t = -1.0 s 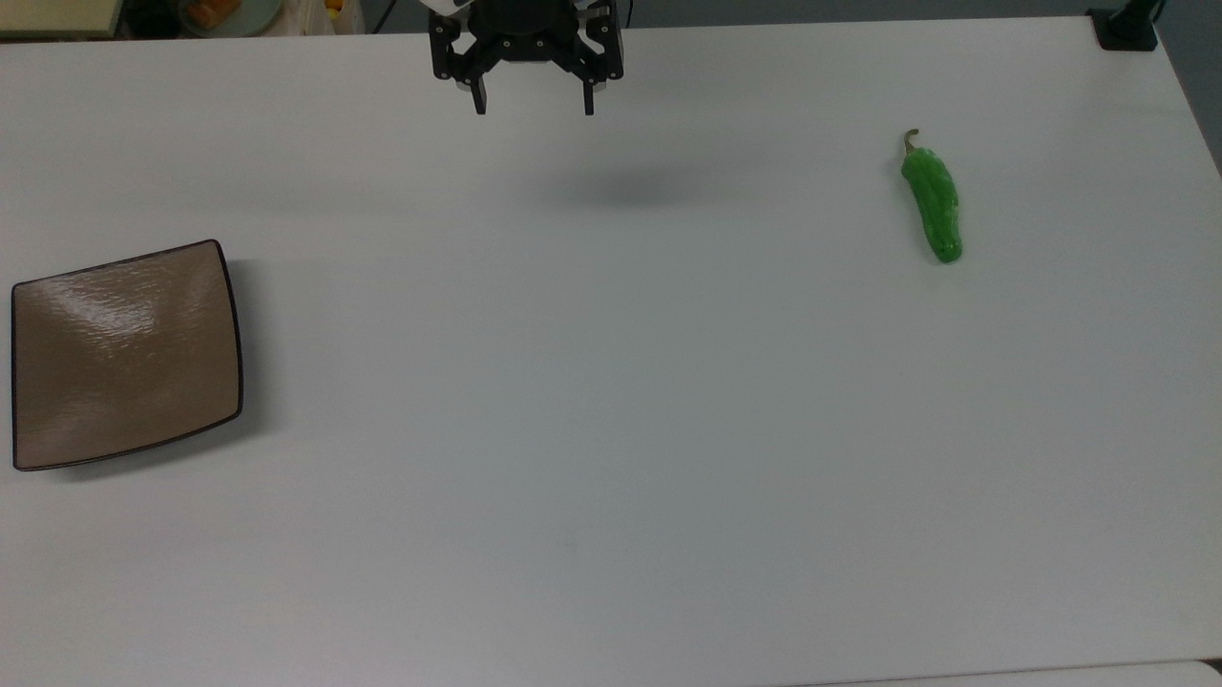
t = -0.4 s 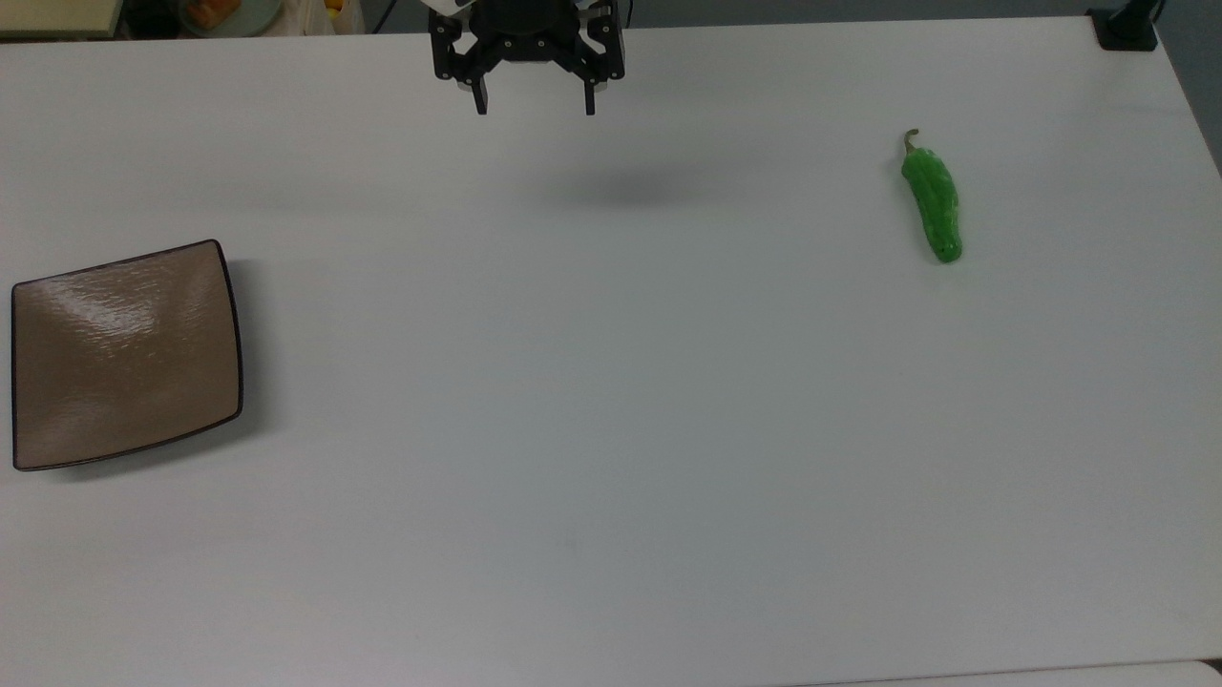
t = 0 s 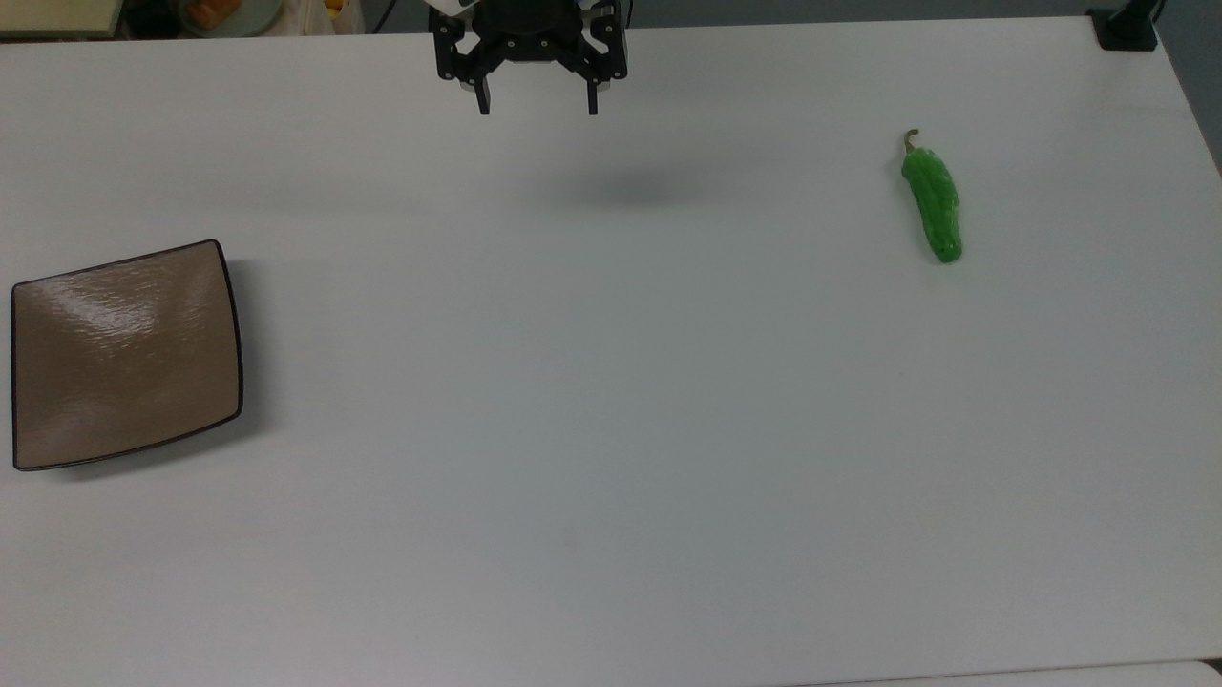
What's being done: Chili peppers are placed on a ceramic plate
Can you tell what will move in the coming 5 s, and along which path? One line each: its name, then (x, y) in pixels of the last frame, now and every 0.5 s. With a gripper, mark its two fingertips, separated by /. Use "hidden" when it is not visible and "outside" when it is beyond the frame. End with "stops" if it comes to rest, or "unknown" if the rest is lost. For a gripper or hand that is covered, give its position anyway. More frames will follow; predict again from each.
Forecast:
green chili pepper: (934, 198) (934, 198) (934, 198) (934, 198) (934, 198) (934, 198) (934, 198) (920, 195) (798, 221) (576, 266) (350, 293)
gripper: (490, 107)/(589, 107) (496, 109)/(595, 108) (594, 118)/(690, 115) (772, 148)/(860, 134) (870, 179)/(950, 157) (904, 189)/(981, 169) (917, 202)/(949, 192) (905, 197)/(931, 190) (791, 213)/(818, 206) (556, 265)/(591, 262) (330, 290)/(370, 292)

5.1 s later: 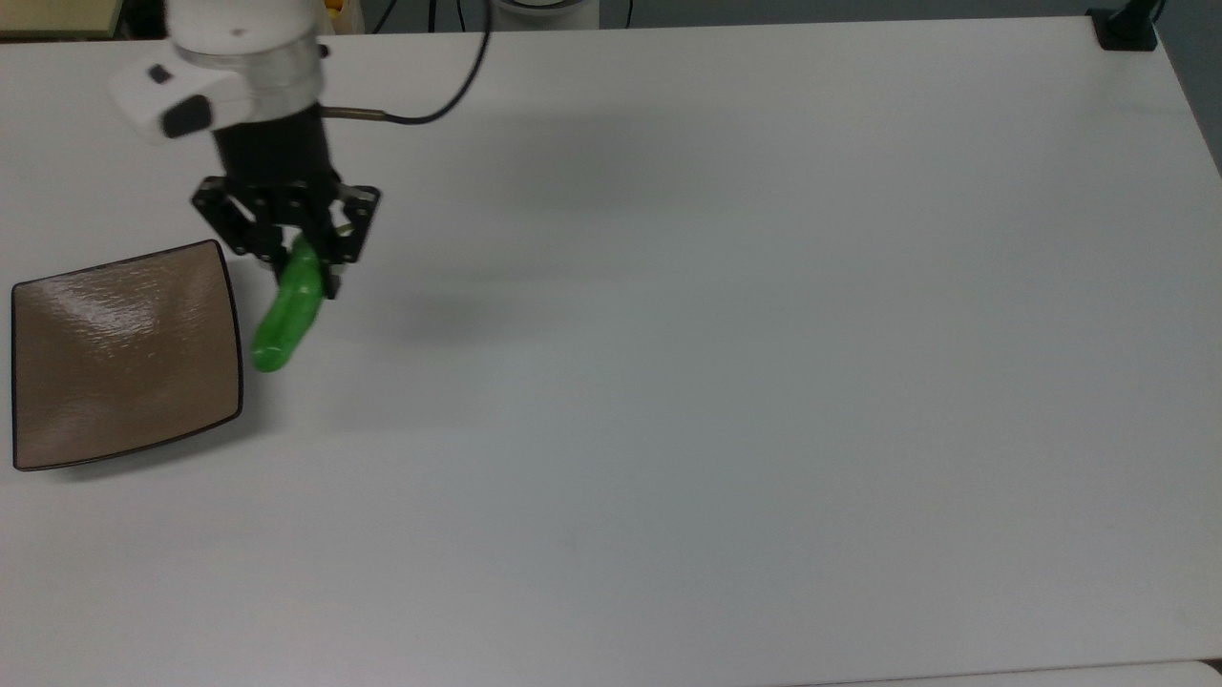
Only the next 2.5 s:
green chili pepper: (294, 298) (172, 303) (163, 331) (165, 342) stops
gripper: (289, 290)/(328, 292) (174, 291)/(208, 296) (126, 297)/(178, 309) (119, 278)/(203, 294) (223, 174)/(307, 173) (326, 95)/(428, 95)

